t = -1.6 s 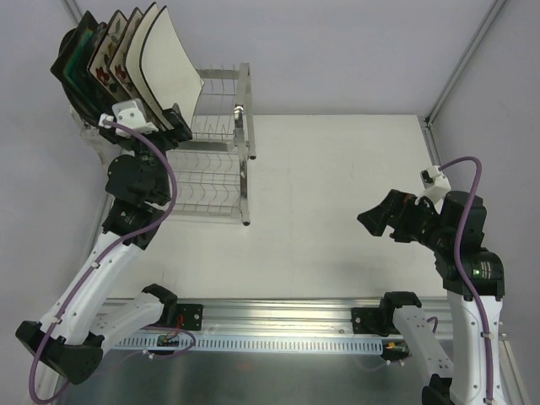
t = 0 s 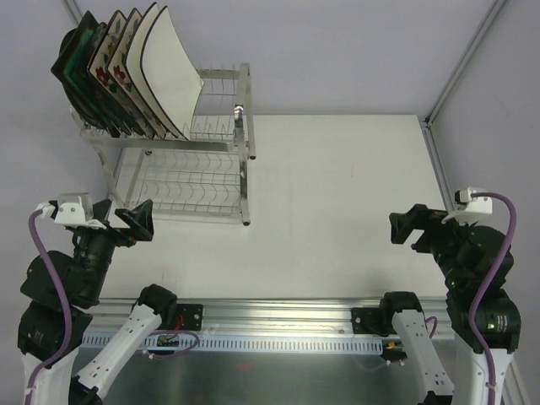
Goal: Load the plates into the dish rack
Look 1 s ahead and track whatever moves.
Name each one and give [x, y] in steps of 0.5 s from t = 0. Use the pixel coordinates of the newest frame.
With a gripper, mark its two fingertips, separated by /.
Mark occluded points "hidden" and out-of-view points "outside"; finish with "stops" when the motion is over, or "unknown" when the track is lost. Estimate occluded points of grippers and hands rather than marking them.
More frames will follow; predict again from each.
robot's left gripper: [109, 198]/[150, 199] [113, 226]/[151, 226] [97, 255]/[132, 249]
robot's right gripper: [394, 213]/[429, 217] [411, 226]/[449, 233] [415, 245]/[455, 251]

